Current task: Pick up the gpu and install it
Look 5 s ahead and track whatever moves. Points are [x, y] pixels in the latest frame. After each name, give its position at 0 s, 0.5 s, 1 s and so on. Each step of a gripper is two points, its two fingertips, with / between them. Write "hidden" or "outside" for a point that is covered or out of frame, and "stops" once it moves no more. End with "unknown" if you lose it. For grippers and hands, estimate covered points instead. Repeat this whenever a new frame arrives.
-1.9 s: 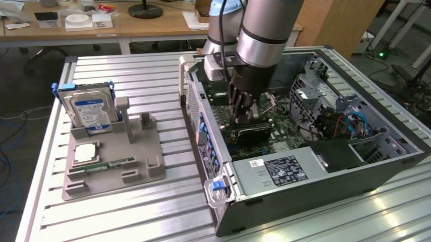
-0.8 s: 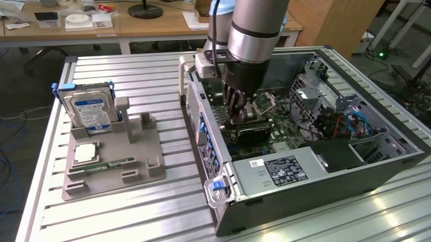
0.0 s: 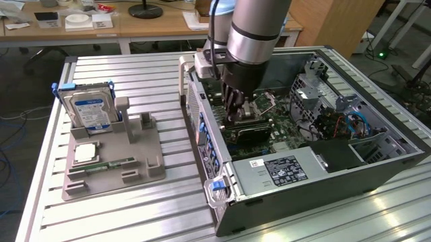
gripper: [228, 124]/[228, 124] [225, 124]/[225, 124] [223, 124]/[223, 124] [221, 125]/[221, 125] [220, 125]/[220, 125] stops

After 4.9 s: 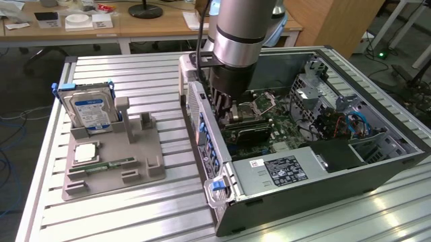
gripper: [218, 127]/[218, 127] [220, 129]/[220, 129] [223, 128]/[223, 128] [223, 125]/[223, 125] [221, 124]/[222, 124] [218, 125]/[218, 125] [217, 125]/[217, 125] [217, 127]/[217, 127] [220, 129]/[220, 129] [224, 128]/[224, 128] [227, 128]/[227, 128]

